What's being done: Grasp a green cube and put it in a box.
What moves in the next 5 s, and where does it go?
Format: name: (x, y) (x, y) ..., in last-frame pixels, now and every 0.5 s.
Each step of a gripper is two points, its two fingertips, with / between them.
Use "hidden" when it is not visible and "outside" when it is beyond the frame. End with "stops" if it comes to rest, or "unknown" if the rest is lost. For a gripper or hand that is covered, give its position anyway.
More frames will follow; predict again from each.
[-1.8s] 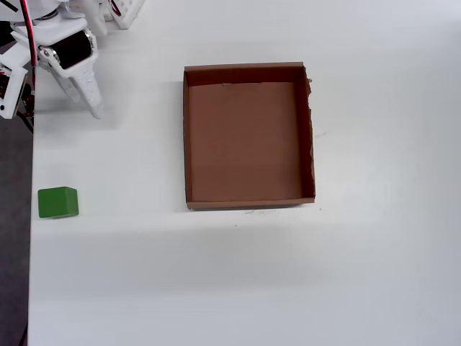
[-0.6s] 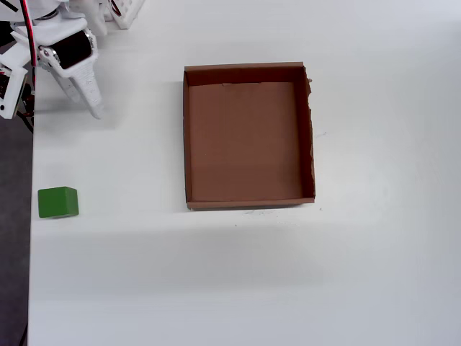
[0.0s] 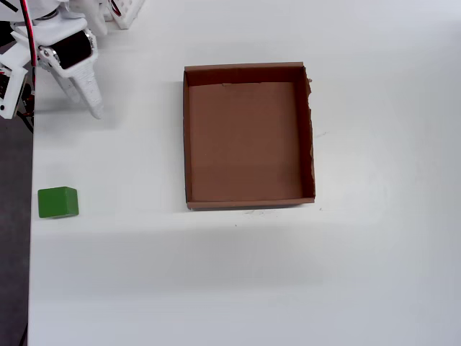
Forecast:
gripper: (72, 68)/(76, 73) (72, 68)/(76, 73) (72, 68)/(76, 73) (71, 67)/(77, 74) (48, 100)/(57, 107) (42, 129)/(55, 134) (34, 137)/(48, 141) (30, 166)/(44, 170) (27, 192)/(42, 195) (34, 191)/(48, 193) (40, 189)/(50, 190)

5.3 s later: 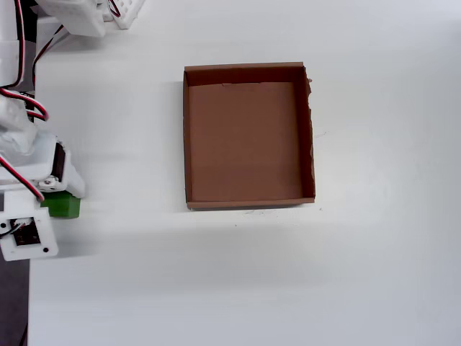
green cube: (60, 203) (60, 203) (59, 203) (58, 204) (117, 158) (176, 128) hidden hidden hidden hidden (242, 133)
gripper: (40, 189)/(46, 190) (38, 195)/(46, 196) (37, 199)/(42, 200) (37, 201)/(38, 201) (84, 155)/(84, 155) (176, 98)/(176, 98) (213, 119)/(213, 119) (216, 126)/(216, 126) (213, 126)/(221, 125) (89, 87)/(98, 91) (79, 75)/(85, 80)

